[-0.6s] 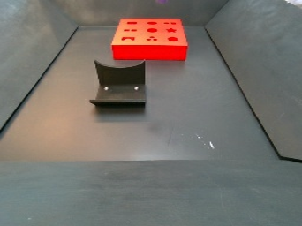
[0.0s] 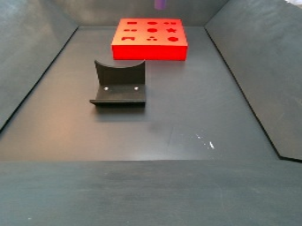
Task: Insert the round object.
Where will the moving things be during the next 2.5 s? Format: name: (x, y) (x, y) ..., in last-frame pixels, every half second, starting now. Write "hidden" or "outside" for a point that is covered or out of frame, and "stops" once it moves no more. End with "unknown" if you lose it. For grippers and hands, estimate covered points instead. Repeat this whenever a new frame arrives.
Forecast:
purple cylinder peg: (160, 5) (155, 7) (154, 10) (153, 14) (153, 16) (151, 16)

